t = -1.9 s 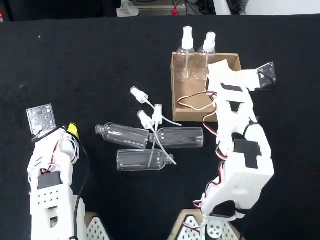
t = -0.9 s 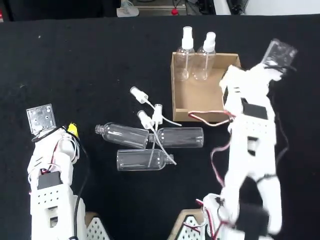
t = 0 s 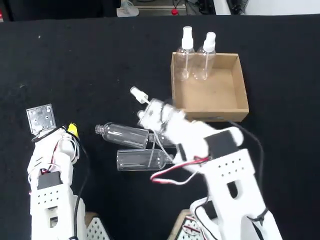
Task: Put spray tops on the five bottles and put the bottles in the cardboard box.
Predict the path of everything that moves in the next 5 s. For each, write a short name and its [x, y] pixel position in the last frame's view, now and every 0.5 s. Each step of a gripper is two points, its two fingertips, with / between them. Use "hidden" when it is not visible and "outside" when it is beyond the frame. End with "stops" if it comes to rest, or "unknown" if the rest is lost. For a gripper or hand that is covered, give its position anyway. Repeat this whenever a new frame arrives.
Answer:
clear plastic bottle: [145, 160] [145, 160] [145, 160] [145, 160] [145, 160] [145, 160] [142, 161] hidden [138, 166] stops
left gripper: [70, 125]/[74, 124] [70, 125]/[74, 124] [70, 125]/[74, 124] [65, 126]/[68, 124] [59, 127]/[63, 125] [51, 127]/[55, 125] [45, 127]/[49, 125] stops
right gripper: [180, 146]/[189, 135] [167, 158]/[172, 143] [164, 160]/[166, 143] [158, 162]/[161, 146] [153, 165]/[156, 148] [144, 170]/[146, 152] [138, 172]/[139, 153] [135, 172]/[139, 152] [132, 173]/[141, 154] [132, 174]/[140, 157] [132, 174]/[140, 158]

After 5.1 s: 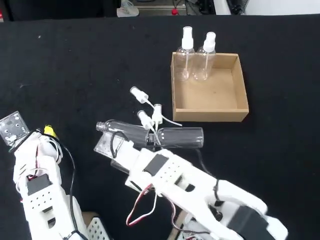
clear plastic bottle: [138, 168] [176, 159] [213, 150] [261, 142] [289, 137] [285, 137] [284, 139] [284, 140] [284, 141] [282, 138] [279, 133]
right gripper: [133, 175]/[141, 158] [170, 166]/[180, 150] [208, 157]/[220, 142] [255, 149]/[270, 136] [282, 138]/[301, 134] [280, 134]/[300, 139] [288, 133]/[308, 142] [298, 136]/[317, 149] [299, 145]/[307, 160] [289, 135]/[302, 151] [280, 122]/[297, 141]

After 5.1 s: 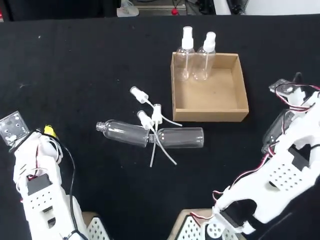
clear plastic bottle: [278, 132] [283, 121] [283, 121] [284, 121] [288, 125] hidden hidden hidden hidden [276, 119] [287, 113]
right gripper: [279, 121]/[296, 140] [283, 111]/[298, 129] [285, 104]/[299, 125] [287, 107]/[293, 129] [286, 112]/[293, 132] [284, 112]/[294, 129] [283, 112]/[296, 127] [279, 114]/[293, 123] [275, 117]/[290, 119] [270, 121]/[286, 115] [280, 116]/[297, 109]

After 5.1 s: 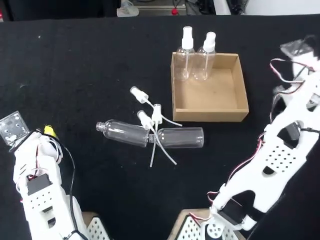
clear plastic bottle: [290, 111] [314, 127] [315, 128] [305, 125] [300, 125] [290, 121] [285, 119] [287, 120] [287, 127] [287, 130] [288, 130]
right gripper: [282, 115]/[300, 107] [306, 127]/[317, 128] [307, 122]/[319, 131] [300, 114]/[315, 127] [295, 114]/[310, 128] [285, 109]/[300, 123] [280, 106]/[296, 120] [281, 107]/[298, 121] [283, 114]/[299, 130] [279, 120]/[300, 138] [279, 120]/[308, 140]

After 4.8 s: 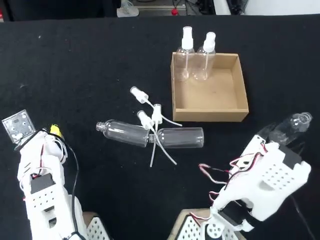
right gripper: [277, 123]/[304, 143] [283, 116]/[315, 136] [283, 115]/[314, 135] [283, 114]/[314, 133] [283, 113]/[313, 132] [284, 112]/[313, 131] [286, 111]/[315, 130] [290, 107]/[318, 129] [284, 112]/[314, 131] stops

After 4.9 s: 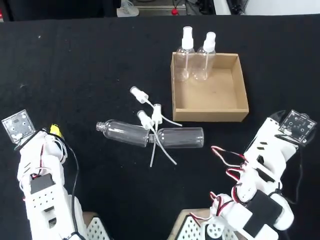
clear plastic bottle: [288, 130] [288, 130] [288, 129] [292, 128] [290, 125] [234, 115] [162, 137] [159, 134] [177, 131] [194, 129] [209, 127]
left gripper: [50, 126]/[54, 125] [50, 126]/[54, 125] [50, 126]/[54, 125] [50, 126]/[54, 125] [50, 126]/[54, 125] [50, 126]/[54, 125] [50, 126]/[54, 125] [51, 127]/[55, 126] [72, 126]/[76, 125] [92, 124]/[97, 124] [108, 123]/[113, 123]
right gripper: [286, 110]/[316, 130] [286, 110]/[316, 130] [286, 110]/[305, 125] [289, 111]/[305, 126] [285, 111]/[301, 123] [225, 106]/[246, 106] [149, 137]/[164, 122] [146, 135]/[161, 120] [163, 128]/[181, 118] [181, 122]/[201, 116] [195, 116]/[218, 115]

